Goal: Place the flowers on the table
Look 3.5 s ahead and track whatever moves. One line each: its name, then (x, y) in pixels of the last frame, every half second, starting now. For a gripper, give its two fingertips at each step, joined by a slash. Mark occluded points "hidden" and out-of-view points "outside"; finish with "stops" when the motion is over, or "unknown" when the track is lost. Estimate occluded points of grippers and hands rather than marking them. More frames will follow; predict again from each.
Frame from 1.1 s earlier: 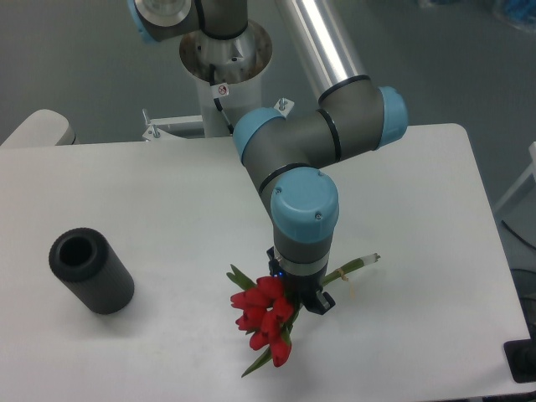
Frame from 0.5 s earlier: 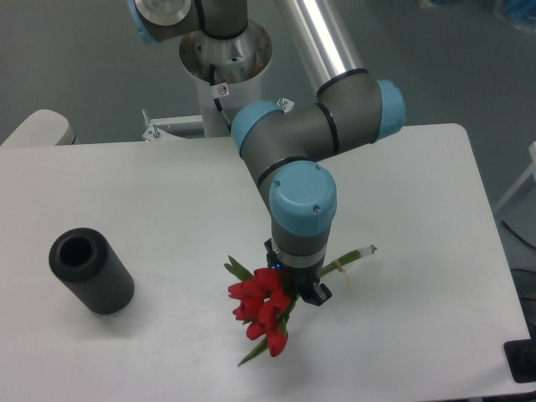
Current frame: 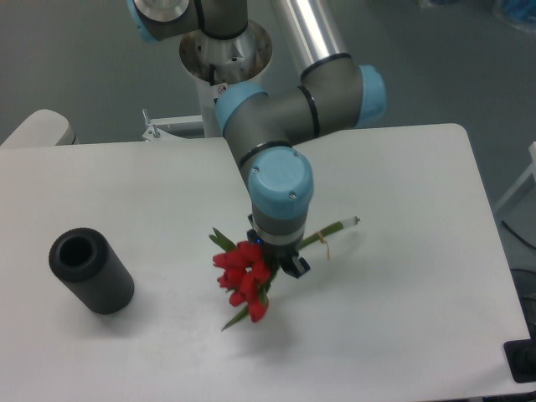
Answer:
bouquet of red tulips: (271, 265) (255, 240) (249, 232) stops
gripper: (282, 265)/(274, 255) (265, 235)/(258, 225) (253, 232)/(245, 217) (261, 245)/(241, 208) (280, 278)/(259, 239) (302, 306)/(277, 266) (312, 323)/(282, 286) (310, 321)/(281, 284)

